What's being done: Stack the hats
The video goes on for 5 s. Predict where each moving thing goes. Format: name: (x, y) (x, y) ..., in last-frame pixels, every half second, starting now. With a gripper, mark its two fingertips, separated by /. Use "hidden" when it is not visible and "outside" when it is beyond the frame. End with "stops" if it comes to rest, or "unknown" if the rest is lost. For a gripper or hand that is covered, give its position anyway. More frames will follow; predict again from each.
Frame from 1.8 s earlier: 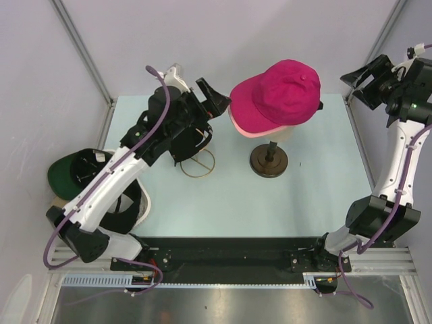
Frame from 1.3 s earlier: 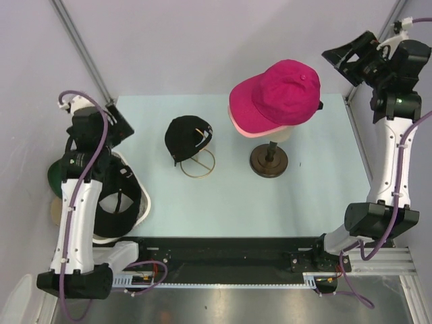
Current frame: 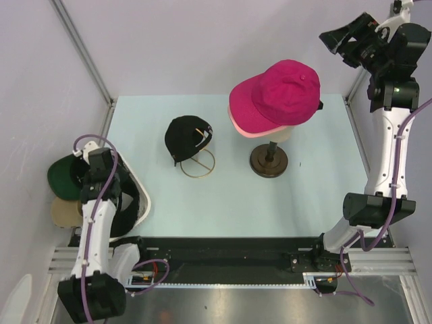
black cap with gold logo: (113, 198) (117, 189) (120, 181) (121, 183) (121, 182) (121, 181) (129, 156) (161, 144) (191, 173) (200, 186) (205, 188)
robot's left gripper: (120, 172)/(120, 172) (103, 139)/(103, 139) (108, 123)/(108, 123) (103, 169)/(120, 151) (105, 167)/(116, 149) (105, 155)/(106, 153) (115, 135)/(115, 135) (151, 121)/(151, 121) (185, 151)/(185, 151) (190, 163)/(190, 163) (190, 164)/(190, 164)
robot's right gripper: (321, 35)/(335, 45) (261, 36)/(275, 37) (212, 70)/(222, 62) (204, 89)/(214, 81) (208, 84)/(218, 76) (210, 81)/(219, 74) (212, 81)/(221, 73) (214, 90)/(216, 76) (211, 118)/(201, 104) (214, 155)/(202, 148) (210, 171)/(207, 170)

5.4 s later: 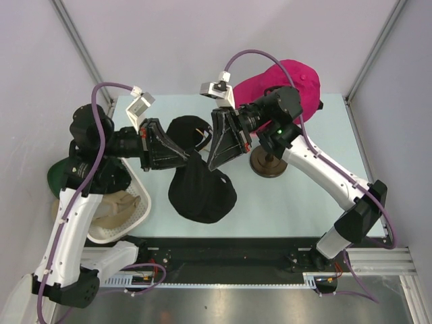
black cap with gold logo: (202, 189) (201, 168) (200, 148) (212, 116) (246, 88) (257, 90) (259, 93) (263, 91) (270, 85) (276, 85) (282, 89)
robot's left gripper: (193, 160)/(193, 160) (195, 140)/(195, 142) (167, 112)/(180, 124) (122, 101)/(145, 97) (128, 98)/(149, 92) (201, 135)/(213, 132) (224, 130)/(231, 126) (227, 125)/(229, 124) (223, 104)/(224, 104) (229, 99)/(230, 99) (232, 97)/(233, 97)
robot's right gripper: (207, 168)/(207, 168) (205, 144)/(205, 144) (209, 115)/(209, 115) (210, 74)/(210, 74) (275, 36)/(275, 36) (297, 45)/(297, 45) (296, 49)/(296, 49) (297, 53)/(297, 53) (306, 55)/(306, 55) (326, 66)/(326, 66) (323, 85)/(323, 85)

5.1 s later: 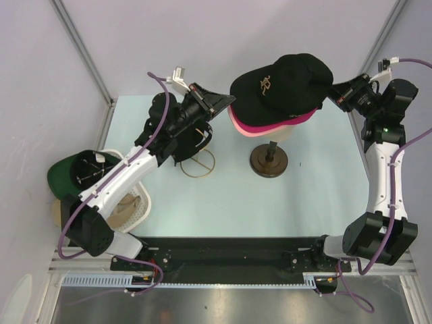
robot's left gripper: (233, 98)/(233, 97) (234, 98)/(235, 97) (232, 93)/(233, 93) (231, 91)/(231, 91) (229, 84)/(229, 83) (226, 80)/(226, 79) (226, 83)/(226, 82) (229, 86)/(229, 86) (233, 83)/(233, 82) (236, 85)/(236, 84) (237, 88)/(237, 88)
robot's right gripper: (322, 88)/(322, 88) (323, 95)/(323, 95) (331, 93)/(331, 93) (334, 91)/(334, 91) (333, 86)/(333, 86) (336, 82)/(336, 82) (337, 86)/(337, 86) (328, 90)/(328, 90) (327, 95)/(327, 95) (323, 98)/(323, 98) (323, 100)/(332, 107)

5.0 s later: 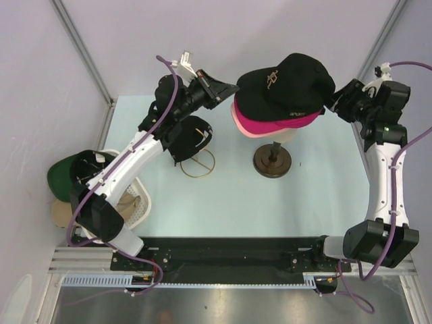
black cap with gold logo: (286, 88) (286, 89) (286, 89) (286, 89) (286, 89) (286, 89) (310, 87) (319, 88) (311, 88) (305, 87) (304, 89)
robot's left gripper: (237, 88)/(237, 88) (236, 87)/(236, 87) (234, 86)/(238, 83) (238, 84)/(240, 82) (242, 80)/(242, 80) (240, 84)/(240, 84) (234, 97)/(234, 97) (225, 100)/(232, 98) (234, 49)/(252, 49) (260, 78)/(275, 76) (265, 86)/(270, 84)
robot's right gripper: (322, 100)/(331, 105) (334, 96)/(343, 103) (328, 88)/(336, 96) (328, 94)/(330, 96) (326, 98)/(326, 98) (323, 97)/(323, 97) (323, 108)/(323, 108) (322, 117)/(322, 117) (331, 95)/(331, 95) (326, 95)/(326, 95) (324, 95)/(324, 95)

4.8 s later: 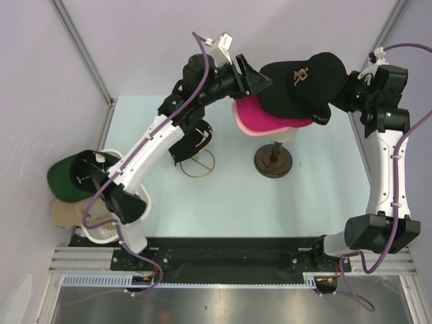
black cap with gold logo: (304, 88) (304, 89) (295, 83) (285, 82) (285, 88) stops
robot's left gripper: (261, 84)/(271, 81) (269, 85)/(269, 85) (258, 72)/(258, 72) (245, 85)/(245, 85) (242, 92)/(242, 92) (245, 91)/(245, 91) (245, 91)/(245, 91) (247, 82)/(247, 82) (247, 83)/(247, 83) (245, 84)/(245, 84) (244, 86)/(244, 86)
robot's right gripper: (324, 95)/(324, 95) (325, 96)/(325, 96) (330, 83)/(330, 83) (330, 83)/(330, 83) (331, 85)/(331, 85) (325, 96)/(325, 96) (324, 98)/(324, 98) (324, 101)/(330, 103) (336, 104)/(348, 112) (320, 59)/(338, 64) (287, 69)/(312, 70)

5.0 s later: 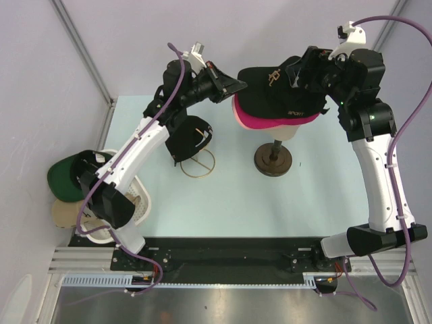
dark green cap: (88, 176) (88, 176) (88, 176) (88, 176) (88, 176) (88, 176) (88, 176) (84, 176) (95, 154) (118, 116) (133, 88)
robot's left gripper: (244, 85)/(244, 85) (229, 97)/(241, 89) (201, 93)/(222, 86) (118, 123)/(144, 115) (83, 185)/(106, 169) (90, 178)/(106, 160) (95, 165)/(102, 157) (94, 154)/(94, 154) (81, 133)/(81, 133) (98, 82)/(98, 82) (122, 52)/(122, 52)
robot's right gripper: (288, 69)/(312, 70) (286, 71)/(313, 70) (285, 71)/(313, 71) (304, 49)/(334, 49) (301, 50)/(330, 50) (296, 49)/(322, 48) (296, 49)/(324, 47) (305, 49)/(331, 49) (318, 37)/(343, 37) (271, 34)/(294, 20) (181, 85)/(198, 63)

